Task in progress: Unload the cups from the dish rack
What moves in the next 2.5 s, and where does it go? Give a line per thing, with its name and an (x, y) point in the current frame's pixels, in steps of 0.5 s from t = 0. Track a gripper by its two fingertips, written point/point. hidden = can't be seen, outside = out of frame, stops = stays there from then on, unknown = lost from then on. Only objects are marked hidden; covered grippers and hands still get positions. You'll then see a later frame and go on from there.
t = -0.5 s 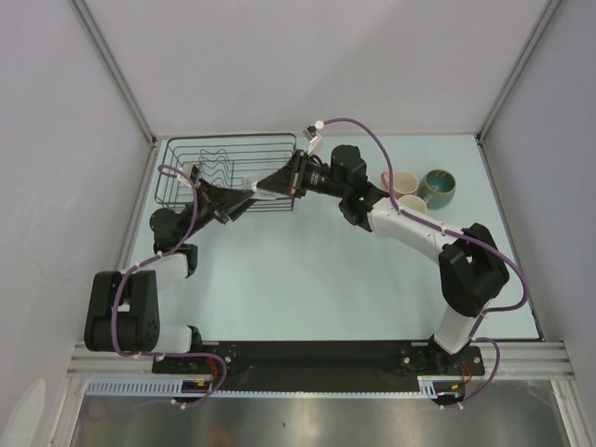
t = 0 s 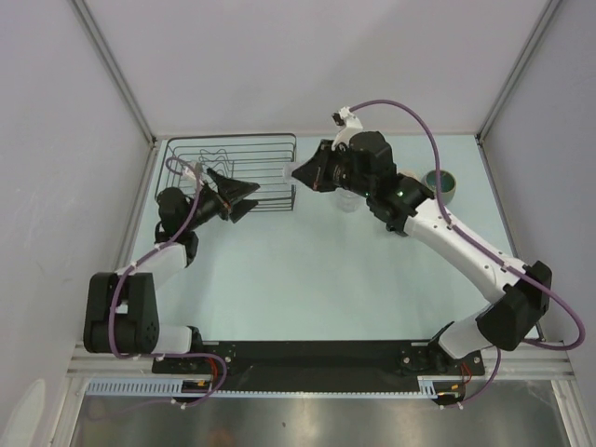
clear plastic cup: (295, 173) hidden (348, 221) stops
robot's left gripper: (257, 200)/(258, 185) (227, 220)/(249, 205) (223, 239)/(246, 224) (224, 243)/(247, 228) (225, 243)/(248, 229) (214, 241)/(240, 227)
robot's right gripper: (295, 173)/(295, 173) (346, 217)/(346, 217) (346, 229)/(346, 229) (339, 217)/(339, 217) (338, 220)/(346, 220) (322, 177)/(349, 176)

